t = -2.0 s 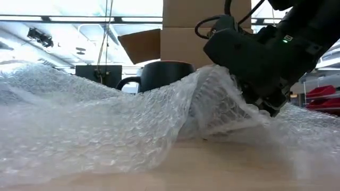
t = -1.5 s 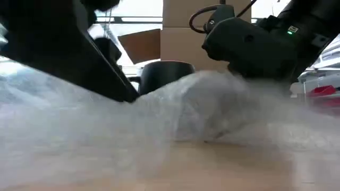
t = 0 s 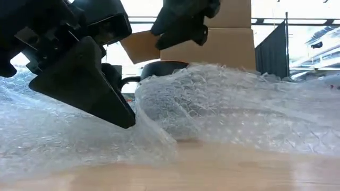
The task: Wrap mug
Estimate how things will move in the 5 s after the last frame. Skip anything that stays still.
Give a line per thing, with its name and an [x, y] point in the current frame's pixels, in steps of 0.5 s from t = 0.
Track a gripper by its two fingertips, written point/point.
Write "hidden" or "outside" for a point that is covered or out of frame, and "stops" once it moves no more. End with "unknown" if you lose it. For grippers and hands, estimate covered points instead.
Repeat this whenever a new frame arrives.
black mug: [164, 91] [164, 91] [164, 91] [164, 90] [164, 59] [174, 35] [218, 46] [225, 87] [240, 64] [254, 41] [248, 73]
bubble wrap sheet: [173, 118] [174, 116] [174, 116] [174, 115] [173, 116] [173, 113] [173, 98] [172, 121] [169, 119] [165, 117] [163, 123]
left gripper: [128, 128]/[134, 121] [122, 133]/[131, 126] [121, 133]/[130, 127] [122, 134]/[129, 129] [117, 137]/[127, 132] [111, 138]/[124, 133] [104, 133]/[118, 131] [105, 133]/[123, 133] [116, 120]/[129, 118] [127, 106]/[134, 102] [140, 109]/[147, 107]
right gripper: [158, 49]/[153, 33] [178, 68]/[168, 65] [166, 72]/[158, 67] [181, 75]/[164, 69] [175, 44]/[164, 37] [182, 18]/[176, 9] [228, 25]/[220, 17] [232, 71]/[225, 63] [252, 42]/[243, 34] [272, 14]/[260, 6] [263, 56]/[254, 45]

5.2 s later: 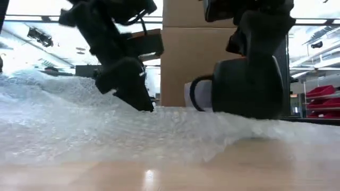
black mug: [244, 91] [222, 78] [215, 89] stops
bubble wrap sheet: [162, 126] [163, 132] [165, 135] [165, 136] [165, 136] [164, 135] [161, 131] [159, 127] [157, 124] [159, 127] [159, 127]
left gripper: [146, 112]/[152, 110] [113, 76]/[121, 72] [80, 47]/[88, 45] outside outside [2, 70]/[9, 68] [10, 58]/[23, 57] [23, 40]/[38, 42] [32, 25]/[50, 29] [40, 45]/[54, 47] [59, 55]/[67, 54]
right gripper: [256, 80]/[250, 68] [235, 57]/[229, 44] [228, 67]/[222, 53] [219, 46]/[212, 38] [207, 18]/[200, 18] outside outside outside outside outside outside

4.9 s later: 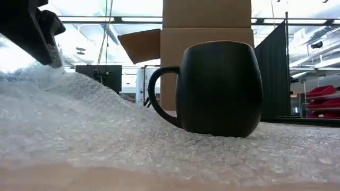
bubble wrap sheet: [160, 129] [165, 115] [181, 111] [197, 110] [206, 106] [212, 103] [212, 103] [211, 109] [210, 109] [210, 108] [211, 106]
left gripper: [49, 65]/[58, 66] [91, 29]/[97, 26] [145, 11]/[151, 8] [188, 5]/[194, 3] [211, 7]/[215, 5] [225, 9]/[229, 7] [221, 10]/[226, 7] [219, 8]/[223, 5] [219, 8]/[223, 5] [224, 5]/[229, 3] [229, 1]/[233, 0]
right gripper: outside outside outside outside outside [239, 3]/[249, 3] [216, 15]/[236, 11] [227, 27]/[221, 19] [233, 30]/[226, 21] [237, 40]/[229, 31] [231, 44]/[225, 35]

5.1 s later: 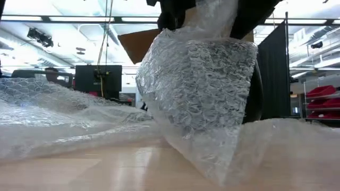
left gripper: [229, 0]/[234, 0] [233, 12]/[237, 10] [237, 23]/[241, 19] [240, 29]/[243, 23] [240, 26]/[243, 21] [241, 21]/[245, 15] [236, 20]/[240, 14] [234, 19]/[238, 13] stops
right gripper: [230, 45]/[224, 36] [233, 46]/[227, 38] [237, 48]/[230, 41] [242, 25]/[237, 19] outside outside [243, 7]/[238, 2] [242, 25]/[236, 19] [241, 43]/[234, 36] [243, 26]/[236, 19] [249, 49]/[241, 39]

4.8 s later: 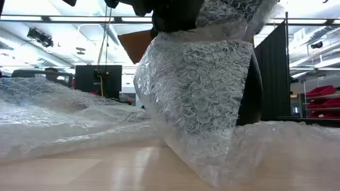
left gripper: [234, 18]/[237, 13] [234, 18]/[237, 13] [234, 18]/[237, 13] [234, 18]/[237, 13] [235, 22]/[237, 14] [242, 16]/[218, 20] [241, 22]/[208, 26] [241, 22]/[206, 27] [234, 11]/[208, 22] [215, 0]/[183, 3] [218, 10]/[187, 8]
right gripper: [246, 39]/[238, 30] [252, 64]/[244, 52] [243, 35]/[236, 28] [241, 35]/[245, 34] [241, 45]/[249, 44] [246, 48]/[253, 45] [246, 41]/[256, 39] [244, 21]/[254, 18] [242, 24]/[250, 27] [242, 31]/[251, 29] [238, 55]/[246, 53]

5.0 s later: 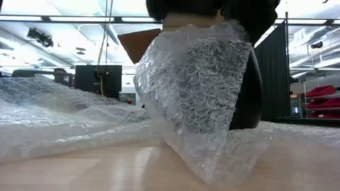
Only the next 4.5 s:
left gripper: [218, 10]/[187, 8] [227, 29]/[186, 27] [232, 31]/[192, 29] [237, 33]/[199, 31] [203, 25]/[179, 24] [125, 12]/[120, 10] outside [90, 33]/[96, 29] [102, 48]/[107, 44] [92, 37]/[98, 33]
right gripper: [238, 55]/[246, 53] [238, 57]/[245, 55] [233, 51]/[240, 49] [227, 45]/[234, 42] [223, 49]/[229, 47] [223, 52]/[229, 50] [227, 65]/[234, 63] [227, 63]/[234, 60] [231, 24]/[240, 26] [220, 55]/[226, 53]

